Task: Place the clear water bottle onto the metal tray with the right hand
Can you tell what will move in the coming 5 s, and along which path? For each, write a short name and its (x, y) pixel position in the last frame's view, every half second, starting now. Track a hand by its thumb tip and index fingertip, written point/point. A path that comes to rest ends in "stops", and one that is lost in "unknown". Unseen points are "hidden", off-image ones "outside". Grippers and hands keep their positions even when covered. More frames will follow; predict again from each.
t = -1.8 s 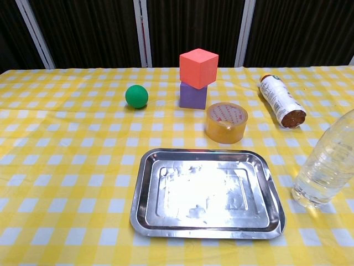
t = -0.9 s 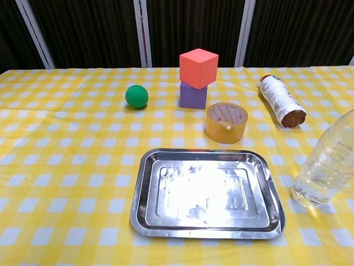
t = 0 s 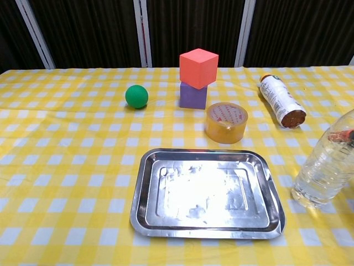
clear water bottle: (336, 154) (336, 156) (336, 150) (335, 134) (322, 119) (312, 103) (318, 44) (325, 22) (305, 76) (291, 71) (294, 37)
right robot hand: (353, 180)/(331, 137) (326, 181)/(315, 149) (313, 175)/(308, 149) (309, 161)/(306, 135) (296, 152)/(291, 124) (278, 143)/(275, 113) (289, 72)/(285, 50) (302, 48)/(296, 26) (275, 114)/(270, 87) (261, 119)/(258, 89) (269, 89)/(263, 59)

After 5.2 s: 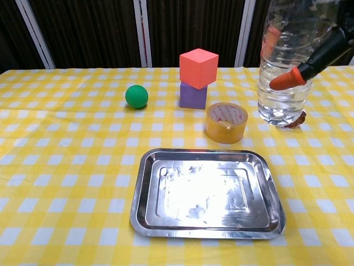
clear water bottle: (294, 33) (298, 128) (344, 132) (353, 130) (280, 90) (335, 89) (353, 136) (264, 132) (244, 133) (239, 144) (235, 153)
right robot hand: (270, 85)/(263, 55) (268, 168)/(261, 141) (340, 138)/(338, 111) (353, 139)/(347, 111) (244, 136)/(241, 106) (308, 125)/(304, 100) (353, 137)/(353, 110) (239, 164)/(240, 136) (216, 167)/(219, 140) (214, 174)/(218, 147) (213, 186)/(212, 151)

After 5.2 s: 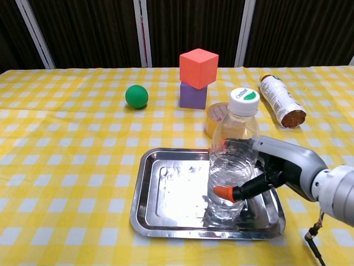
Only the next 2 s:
right robot hand: (213, 190)/(209, 151) (246, 198)/(234, 143) outside outside outside

